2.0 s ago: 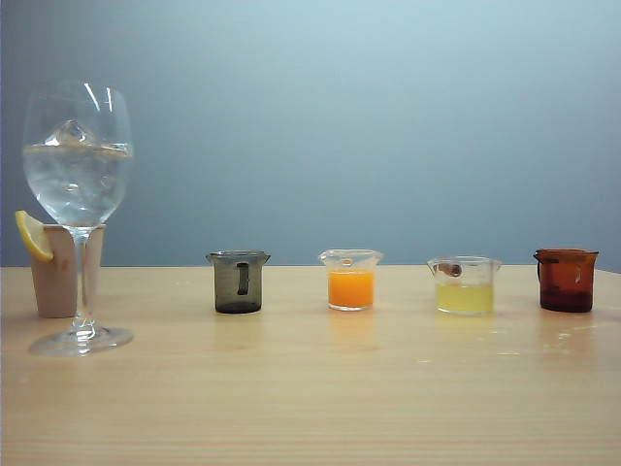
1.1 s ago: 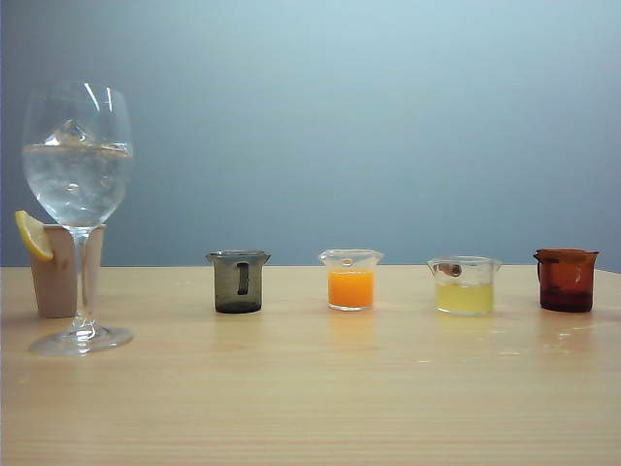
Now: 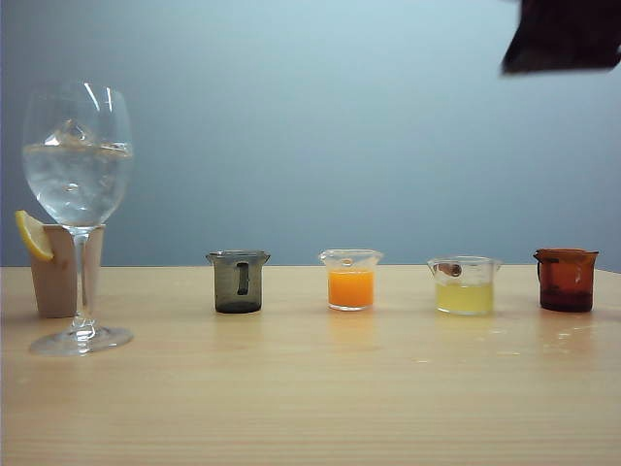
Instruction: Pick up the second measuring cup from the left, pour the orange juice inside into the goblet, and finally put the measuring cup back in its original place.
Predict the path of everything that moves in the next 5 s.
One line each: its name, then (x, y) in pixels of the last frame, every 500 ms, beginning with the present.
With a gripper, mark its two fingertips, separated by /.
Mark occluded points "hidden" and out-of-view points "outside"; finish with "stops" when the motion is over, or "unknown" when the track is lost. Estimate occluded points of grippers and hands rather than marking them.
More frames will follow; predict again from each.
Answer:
clear measuring cup for orange juice: (350, 280) (350, 280) (350, 280) (350, 280) (350, 280) (350, 280) (348, 267) (325, 192) (307, 110) (283, 66) (247, 64)
robot's right gripper: (496, 74)/(498, 74) (386, 196)/(388, 196) (306, 239)/(393, 246) (310, 274)/(385, 276) (322, 281)/(391, 284) (314, 284)/(381, 288) (330, 285)/(366, 288) (297, 209)/(331, 212) (281, 105)/(315, 114) (256, 55)/(290, 69) (223, 60)/(258, 75)

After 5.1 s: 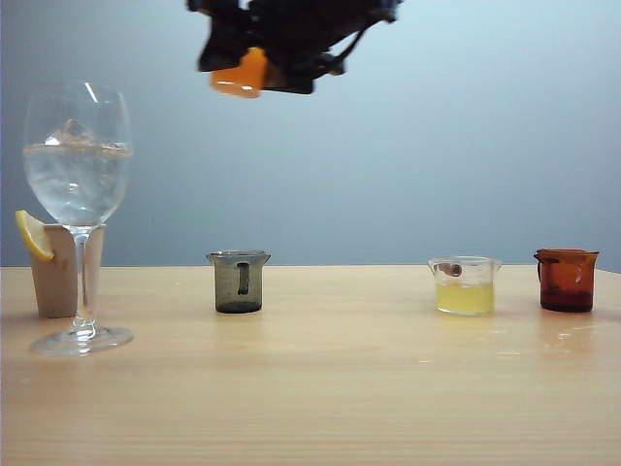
clear measuring cup for orange juice: (242, 63) (214, 79) (191, 82) (168, 75) (143, 61) (136, 55) (120, 48) (114, 46) (119, 44) (129, 42) (129, 40)
robot's right gripper: (206, 65)/(242, 80) (170, 75)/(207, 85) (156, 100)/(192, 107) (127, 88)/(165, 91) (111, 70)/(148, 67) (105, 71)/(139, 60) (106, 64)/(136, 47) (97, 61)/(124, 38) (105, 64)/(129, 39) (115, 69)/(136, 40) (117, 70)/(134, 38)

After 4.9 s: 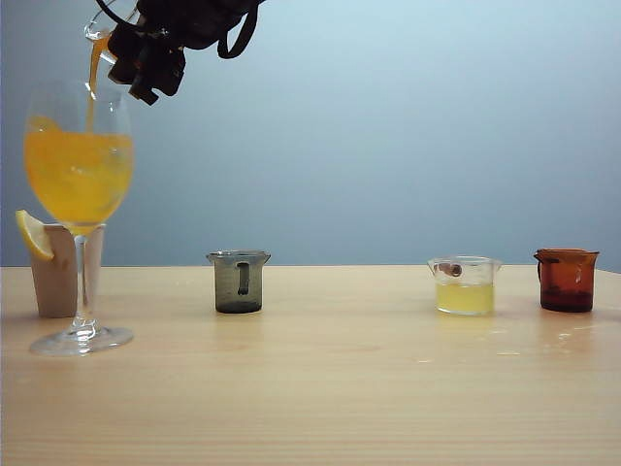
clear measuring cup for orange juice: (129, 40) (129, 39) (130, 31) (119, 25) (110, 21) (106, 18) (105, 18) (101, 17) (97, 17) (89, 16) (85, 15)
robot's right gripper: (117, 70)/(134, 39) (118, 70)/(133, 37) (118, 63)/(131, 28) (103, 54)/(113, 15) (98, 52)/(104, 11) (100, 53)/(102, 10) (103, 54)/(99, 9) (101, 53)/(91, 6) (96, 51)/(83, 3) (86, 48)/outside (86, 48)/outside

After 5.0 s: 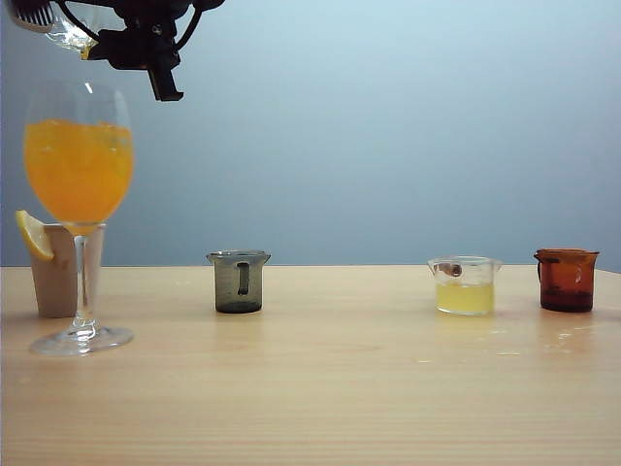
clear measuring cup for orange juice: (84, 15) (92, 22) (139, 46) (153, 46) (205, 67) (286, 122) (341, 222) (345, 254) (345, 277) (343, 280) (325, 281)
robot's right gripper: (86, 48)/outside (82, 47)/(79, 1) (121, 66)/(147, 43) (121, 61)/(156, 52) (161, 72)/(199, 80) (280, 110)/(318, 116) (317, 228)/(356, 232) (318, 266)/(355, 267) (322, 283)/(358, 283) (319, 286)/(355, 287) (303, 286)/(372, 289)

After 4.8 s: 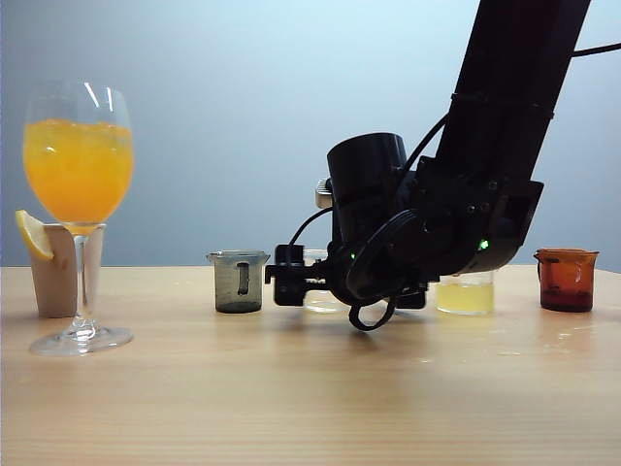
robot's right gripper: (301, 286)/(373, 289) (296, 288)/(364, 290) (303, 289)/(371, 291) (298, 279)/(369, 282) (314, 243)/(376, 247) (379, 100)/(381, 100) (546, 1)/(547, 2) outside outside outside outside

